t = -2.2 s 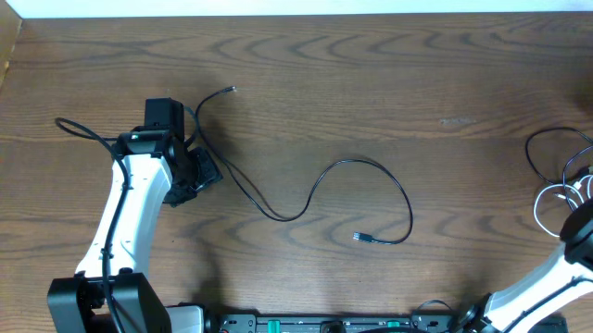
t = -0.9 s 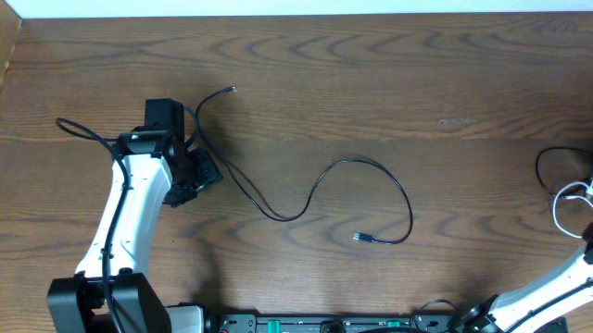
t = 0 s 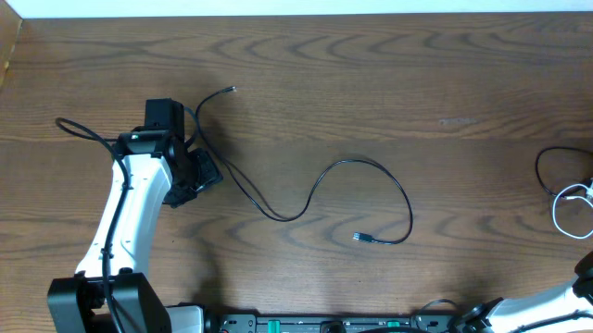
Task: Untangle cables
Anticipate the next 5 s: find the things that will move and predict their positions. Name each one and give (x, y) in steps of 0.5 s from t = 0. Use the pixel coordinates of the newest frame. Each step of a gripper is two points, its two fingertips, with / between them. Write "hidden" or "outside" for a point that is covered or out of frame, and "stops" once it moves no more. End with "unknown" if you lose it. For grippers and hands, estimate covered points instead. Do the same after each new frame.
robot's left gripper: (189, 193)/(214, 179) (189, 193)/(214, 179) (189, 193)/(214, 179) (189, 193)/(214, 179) (189, 193)/(214, 179) (189, 193)/(214, 179) (189, 193)/(214, 179) (189, 193)/(214, 179) (189, 193)/(214, 179) (179, 195)/(204, 181) (176, 196)/(202, 182)
robot's right gripper: outside (582, 188)/(583, 188) (570, 195)/(579, 208) outside outside (586, 75)/outside (559, 89)/outside (530, 161)/(557, 172) (513, 153)/(541, 163) (375, 132)/(403, 123) (310, 174)/(324, 149)

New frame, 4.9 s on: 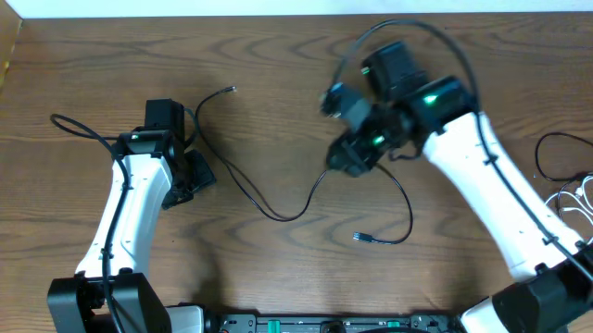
robot's left gripper: (177, 195)/(203, 181) (166, 201)/(193, 187) (136, 218)/(157, 196) stops
robot's right gripper: (328, 163)/(346, 142) (283, 182)/(295, 153) (255, 171)/(274, 145) (256, 202)/(269, 176) (249, 139)/(270, 110) (256, 154)/(276, 126) (250, 198)/(261, 180) (255, 213)/(263, 200) (253, 210)/(260, 201) (251, 208)/(259, 199) (255, 204)/(255, 204)

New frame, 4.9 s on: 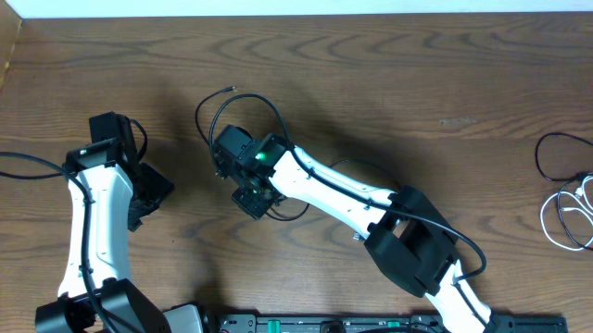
long black USB cable: (306, 181) (306, 181) (310, 166) (320, 157) (357, 148) (412, 139) (462, 137) (506, 146) (550, 154) (566, 153) (567, 152)
robot's right gripper: (255, 204)/(255, 204) (255, 204)/(255, 204) (265, 143)/(265, 143) (269, 137)/(269, 137) (387, 65)/(387, 65) (430, 59)/(430, 59) (537, 52)/(537, 52) outside outside outside outside

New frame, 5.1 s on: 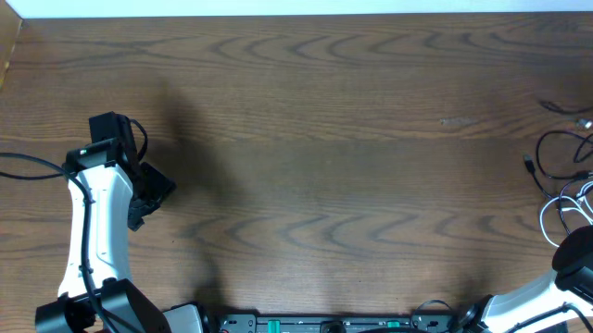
long black USB cable: (567, 153) (569, 150) (568, 148) (567, 146) (565, 144) (559, 140) (556, 138) (553, 135) (552, 132) stops
robot's left gripper: (140, 218)/(162, 196) (141, 218)/(162, 196) (141, 218)/(162, 196) (140, 217)/(162, 194) (146, 210)/(166, 188) (156, 203)/(177, 182) (163, 200)/(185, 180) stops
robot's right gripper: outside outside outside outside (549, 127)/(579, 150) (543, 111)/(547, 114) (521, 106)/(521, 106) (509, 134)/(509, 134) (491, 141)/(492, 141) (547, 80)/(547, 80) (509, 117)/(509, 117)

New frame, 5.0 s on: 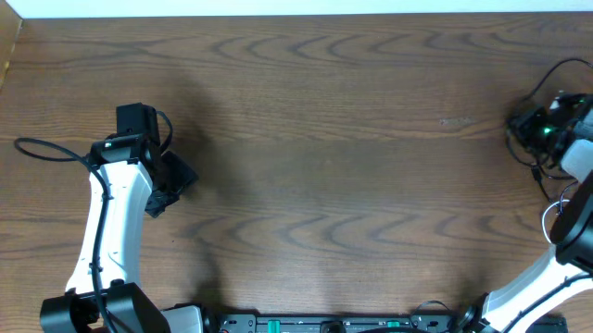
robot's left gripper: (163, 202)/(185, 182) (163, 203)/(186, 183) (190, 159)/(214, 145) (242, 151)/(270, 150) (223, 164)/(252, 164) (210, 211)/(240, 211) (206, 237)/(251, 232) (184, 216)/(235, 209) (162, 225)/(216, 218) (143, 239)/(199, 232) (143, 240)/(199, 232)
robot's right gripper: (509, 117)/(509, 117) (489, 140)/(491, 143) (529, 109)/(543, 122) (508, 108)/(520, 113) (433, 121)/(450, 120) (431, 196)/(454, 199) (432, 204)/(454, 207) (461, 178)/(497, 183) (477, 183)/(540, 190) (488, 224)/(555, 231) (486, 242)/(551, 249)

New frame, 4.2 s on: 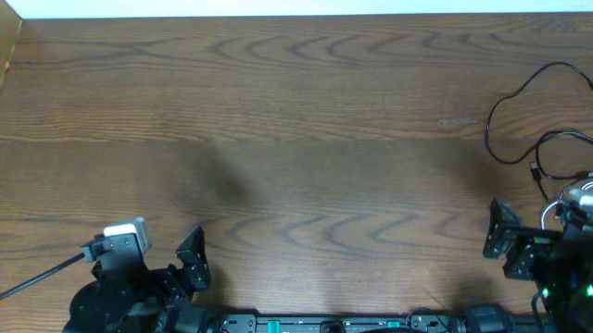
robot's right gripper: (495, 200)/(564, 208) (486, 242)/(551, 249) (487, 238)/(553, 245) (482, 193)/(546, 198) (473, 184)/(533, 188) (458, 175)/(513, 177) (452, 177)/(506, 178) (442, 186)/(494, 185) (444, 185)/(497, 185) (445, 185)/(498, 185) (428, 208)/(474, 206)

